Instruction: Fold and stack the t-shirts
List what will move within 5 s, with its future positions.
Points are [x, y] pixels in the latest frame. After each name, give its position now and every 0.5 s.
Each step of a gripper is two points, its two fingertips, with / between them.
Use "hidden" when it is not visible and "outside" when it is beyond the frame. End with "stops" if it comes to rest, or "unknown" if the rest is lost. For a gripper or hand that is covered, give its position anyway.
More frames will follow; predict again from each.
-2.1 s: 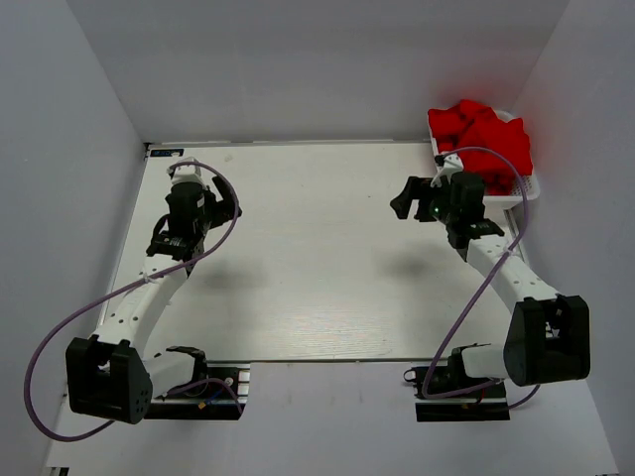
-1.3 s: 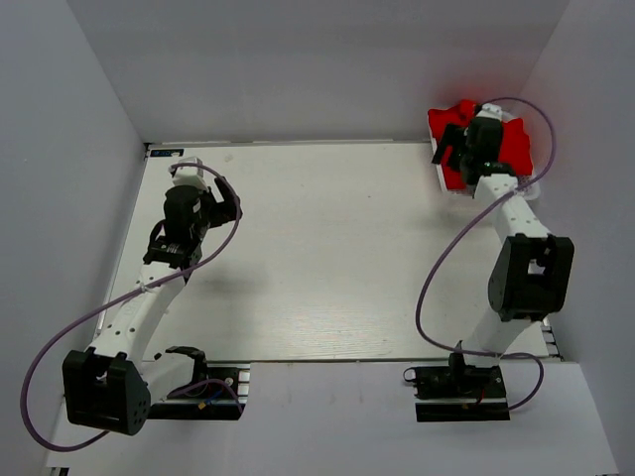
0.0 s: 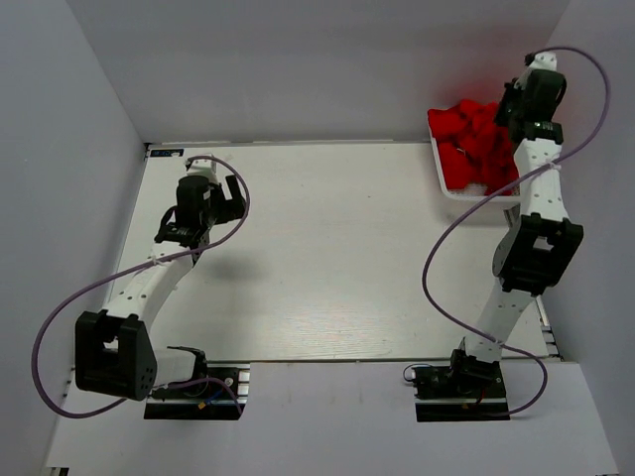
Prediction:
red t-shirt: [495, 145] [458, 111] [370, 148] [297, 234] [292, 253] [292, 253] [292, 253] [292, 251] [293, 249] [293, 245] [300, 234]
robot's left gripper: [211, 205]/[244, 200] [211, 203]/[244, 199] [207, 201]/[241, 197] [205, 218]/[238, 210] [258, 236]/[286, 239] [319, 254]/[343, 268] [315, 279]/[333, 288] [311, 274]/[311, 274] [290, 237]/[290, 237] [272, 225]/[272, 225] [260, 214]/[260, 214]
robot's right gripper: [502, 106]/[502, 106] [486, 24]/[486, 24] [386, 29]/[386, 29] [323, 184]/[329, 178] [348, 194]/[373, 188] [380, 217]/[408, 220] [390, 212]/[418, 218] [378, 217]/[406, 219] [349, 241]/[374, 235] [346, 243]/[366, 238] [370, 229]/[370, 229]

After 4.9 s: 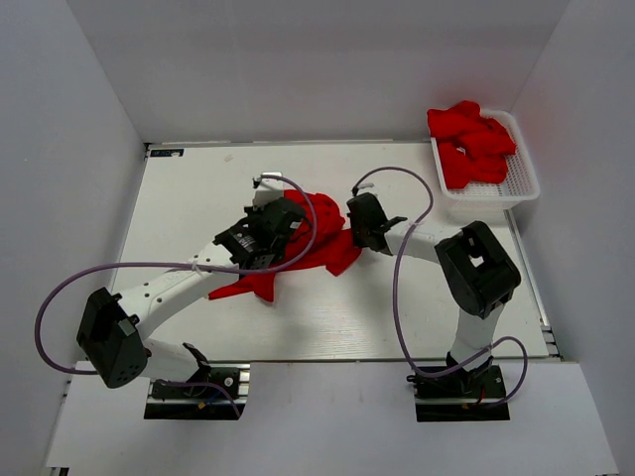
red t-shirt: [292, 243] [324, 207] [320, 182] [330, 188] [334, 110] [313, 193] [301, 215] [301, 215] [301, 215] [301, 213] [309, 198]
robot's left gripper: [263, 222]/[263, 222] [235, 156]/[235, 156] [149, 129]/[149, 129] [173, 105]/[173, 105] [180, 52]/[180, 52] [175, 108]/[175, 108] [202, 170]/[232, 167] [246, 209]/[278, 211] [268, 270]/[299, 275] [277, 270]/[285, 271] [272, 209]/[272, 209]
robot's right gripper: [362, 236]/[362, 236] [424, 156]/[424, 156] [530, 99]/[530, 99] [512, 82]/[512, 82] [484, 55]/[484, 55] [455, 129]/[455, 129] [424, 175]/[424, 175] [421, 172]/[421, 172] [421, 174]/[421, 174] [421, 180]/[421, 180] [434, 162]/[434, 162]

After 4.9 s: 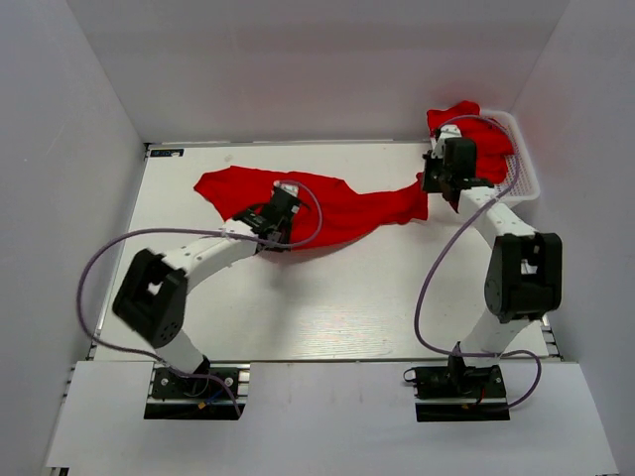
red t-shirt: [302, 206] [331, 173] [350, 157] [351, 166] [342, 172] [326, 196] [319, 213] [319, 213] [319, 213] [318, 217] [318, 219]
robot's left gripper: [277, 242]/[277, 242] [216, 127]/[216, 127] [161, 85]/[161, 85] [245, 52]/[245, 52] [189, 57]/[189, 57] [219, 250]/[252, 246] [225, 230]/[260, 221] [227, 219]/[256, 210] [223, 209]/[250, 198] [218, 213]/[246, 203] [191, 262]/[219, 243]
robot's right gripper: [425, 178]/[425, 178] [486, 113]/[486, 113] [597, 33]/[597, 33] [468, 40]/[468, 40] [506, 53]/[506, 53] [432, 220]/[447, 222] [413, 203]/[443, 205] [372, 183]/[398, 183] [375, 211]/[400, 214] [371, 230]/[397, 232] [384, 235]/[414, 237]

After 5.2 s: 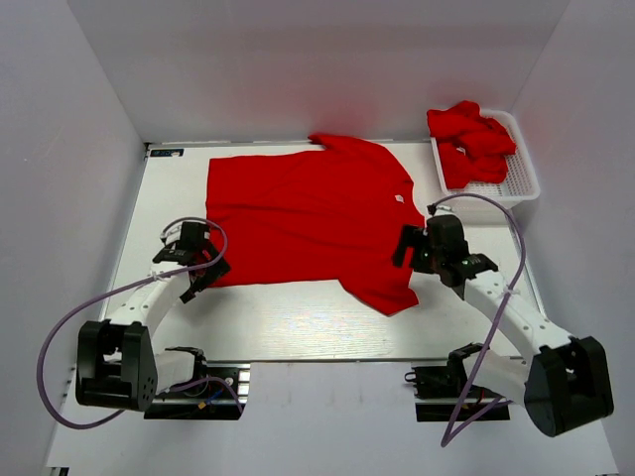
red t-shirt: [319, 219] [319, 219] [319, 219] [319, 223] [319, 228] [317, 217] [319, 206] [319, 202] [319, 200] [319, 201] [321, 218]
robot's left gripper: [193, 294]/[221, 274] [196, 293]/[217, 276] [210, 269]/[210, 269] [212, 285]/[212, 285] [215, 283]/[215, 283] [212, 249]/[212, 249] [206, 228]/[206, 228] [212, 216]/[212, 216] [188, 202]/[209, 179] [214, 221]/[237, 202] [218, 256]/[241, 238]
robot's right gripper: [395, 255]/[425, 260] [397, 273]/[426, 278] [393, 290]/[421, 294] [401, 311]/[401, 311] [394, 305]/[394, 305] [387, 236]/[387, 236] [397, 197]/[397, 197] [395, 186]/[395, 186] [385, 167]/[409, 176] [384, 206]/[409, 215] [389, 242]/[412, 254]

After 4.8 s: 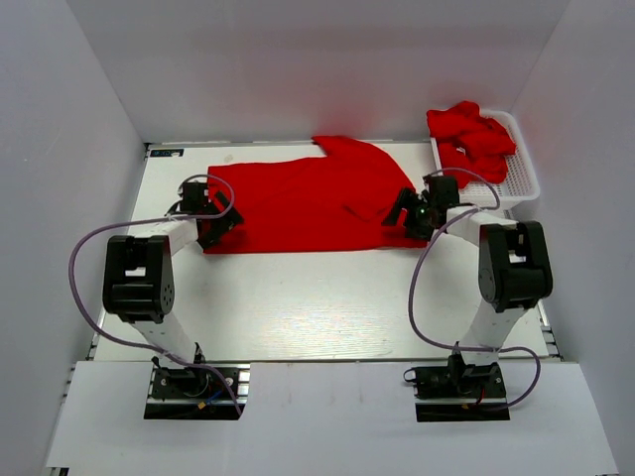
red t-shirt: [319, 201] [326, 245] [326, 246] [326, 246] [326, 246] [326, 246] [326, 246] [327, 245] [326, 251] [327, 260] [326, 262]
robot's left gripper: [219, 241]/[242, 222] [208, 287]/[234, 267] [190, 230]/[217, 211] [193, 208]/[219, 192] [198, 213]/[223, 199] [200, 213]/[222, 199] [216, 205]/[216, 205] [217, 206]/[217, 206] [212, 214]/[212, 214] [207, 224]/[207, 224] [203, 221]/[203, 221]
robot's right gripper: [384, 224]/[407, 234] [399, 275]/[424, 286] [387, 205]/[413, 208] [362, 146]/[388, 143] [355, 158]/[378, 155] [351, 161]/[368, 159] [360, 163]/[360, 163] [359, 155]/[359, 155] [375, 181]/[375, 181] [390, 203]/[390, 203] [399, 213]/[399, 213]

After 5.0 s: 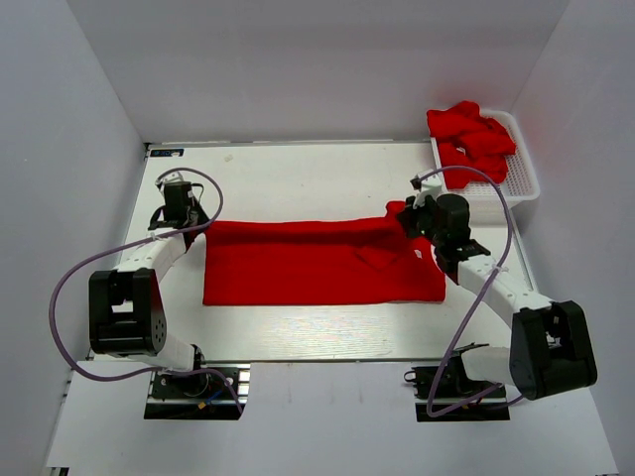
robot's left gripper: [203, 221]/[203, 221] [204, 236]/[207, 234] [169, 247]/[195, 223] [214, 241]/[240, 226] [223, 240]/[248, 227] [219, 238]/[246, 225] [217, 238]/[244, 225] [215, 237]/[242, 224] stops
robot's right gripper: [399, 213]/[399, 213] [404, 229]/[406, 228] [397, 254]/[425, 254] [393, 233]/[422, 235] [396, 245]/[418, 248] [407, 246]/[407, 246] [389, 252]/[389, 252] [368, 289]/[376, 284] [361, 280]/[383, 270] [354, 276]/[376, 269] [336, 282]/[352, 272]

